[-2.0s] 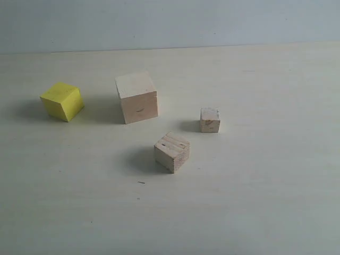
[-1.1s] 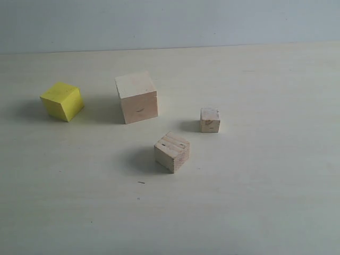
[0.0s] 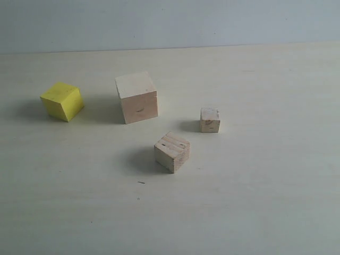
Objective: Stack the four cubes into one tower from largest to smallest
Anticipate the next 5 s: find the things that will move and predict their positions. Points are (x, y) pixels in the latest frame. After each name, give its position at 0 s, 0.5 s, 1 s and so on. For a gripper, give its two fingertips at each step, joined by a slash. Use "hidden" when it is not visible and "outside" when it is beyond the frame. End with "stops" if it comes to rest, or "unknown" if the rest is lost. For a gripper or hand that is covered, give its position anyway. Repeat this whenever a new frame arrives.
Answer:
robot's left gripper: outside outside outside outside outside outside outside (11, 65)/(11, 65) (32, 81)/(32, 81) stops
robot's right gripper: outside outside outside (266, 15)/(267, 15) (214, 106)/(215, 106) (202, 105)/(202, 105) (199, 80)/(199, 80) (186, 55)/(186, 55) (171, 68)/(177, 67) (176, 37)/(176, 37) (171, 10)/(171, 10)

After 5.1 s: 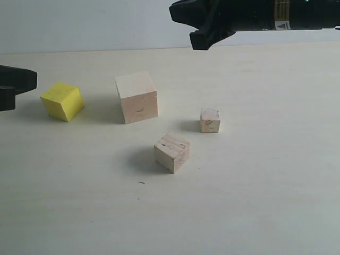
medium wooden cube: (172, 152) (172, 152) (172, 152) (172, 152) (172, 152) (186, 138) (201, 124) (216, 112) (225, 105) stops
small wooden cube: (210, 120) (210, 120) (210, 120) (210, 120) (210, 120) (214, 118) (219, 114) (232, 105) (240, 98) stops
robot's left gripper: (33, 80)/(34, 80) (33, 80)/(34, 80) (33, 80)/(34, 80) (33, 80)/(34, 80) (33, 80)/(34, 80) (33, 80)/(34, 80) (33, 80)/(34, 80) (33, 80)/(34, 80) (32, 61)/(38, 63) (97, 40)/(100, 40) (134, 61)/(135, 61)
robot's right gripper: (171, 10)/(171, 10) (166, 7)/(166, 7) (201, 10)/(201, 10) (182, 85)/(182, 85) (154, 128)/(162, 122) (160, 161)/(160, 161) (191, 134)/(191, 134) (222, 115)/(222, 115) (209, 105)/(209, 105) (206, 97)/(206, 97) (207, 95)/(207, 95)

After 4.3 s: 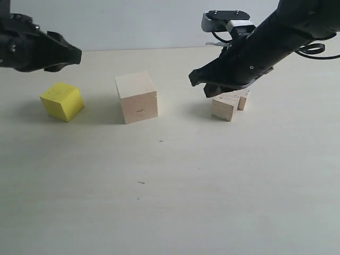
large wooden cube: (137, 98) (138, 102) (140, 106) (147, 115) (164, 131) (178, 144) (177, 145) (174, 148) (169, 147) (164, 143) (155, 140)
robot's left gripper: (64, 53)/(83, 56) (126, 50)/(126, 50) (136, 76)/(136, 76) (143, 100)/(143, 101) (166, 119)/(166, 120) (167, 107)/(167, 107) (135, 113)/(136, 113) (149, 145)/(149, 145) (150, 138)/(150, 138) (150, 128)/(150, 128) (154, 126)/(154, 126)
robot's right gripper: (207, 94)/(207, 94) (207, 93)/(207, 93) (207, 95)/(207, 95) (207, 91)/(207, 91) (207, 88)/(207, 88) (223, 100)/(223, 100) (209, 134)/(209, 134) (192, 138)/(192, 138) (191, 141)/(191, 141) (183, 147)/(184, 147) (171, 117)/(171, 117)

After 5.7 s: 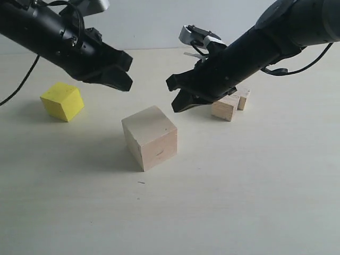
robot's left gripper: (131, 87)/(131, 87) (120, 147)/(120, 147) (121, 145)/(122, 145) (126, 131)/(127, 131) (131, 108)/(131, 108) (49, 53)/(67, 55) (45, 70)/(75, 78) (45, 53)/(80, 64) (44, 68)/(77, 81) (45, 86)/(77, 100) (53, 96)/(78, 105)
robot's right gripper: (174, 110)/(174, 110) (182, 124)/(182, 124) (157, 164)/(157, 164) (154, 158)/(154, 158) (154, 145)/(154, 145) (187, 74)/(188, 74) (188, 84)/(188, 84) (192, 97)/(192, 97) (189, 100)/(189, 100) stops

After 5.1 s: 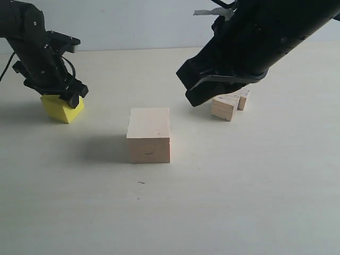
yellow cube: (63, 104) (75, 68) (89, 53) (96, 46) (114, 53) (140, 75) (144, 94) (148, 105) (147, 104) (147, 105) (149, 108)
robot's left gripper: (52, 96)/(77, 106) (61, 52)/(86, 61) (66, 56)/(87, 68) (85, 32)/(103, 48) (111, 33)/(125, 53) (141, 60)/(143, 88) (147, 79)/(145, 106) (152, 90)/(150, 115) (149, 90)/(149, 115) (149, 90)/(150, 115) (148, 87)/(151, 118)
robot's right gripper: (189, 101)/(189, 101) (206, 69)/(206, 69) (239, 52)/(239, 52) (239, 57)/(239, 57) (239, 61)/(240, 61) (241, 66)/(241, 66) stops

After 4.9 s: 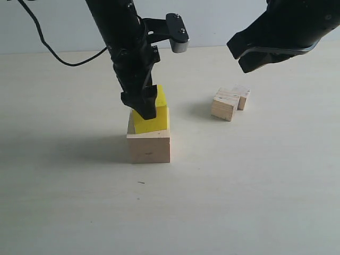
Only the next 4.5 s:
robot's left gripper: (148, 88)/(151, 117) (146, 79)/(149, 111) (142, 67)/(147, 83) (135, 119)/(135, 120) (135, 139)/(135, 140) (134, 134)/(134, 134) (133, 135)/(133, 136) (130, 133)/(130, 133) (125, 129)/(125, 130) (86, 80)/(86, 80)
robot's right gripper: (242, 67)/(242, 67) (242, 67)/(242, 67) (242, 69)/(242, 68) (242, 69)/(242, 68) (242, 69)/(242, 69) (242, 69)/(242, 69) (242, 69)/(242, 69) (242, 69)/(242, 69) (243, 66)/(243, 66) (229, 104)/(229, 104)

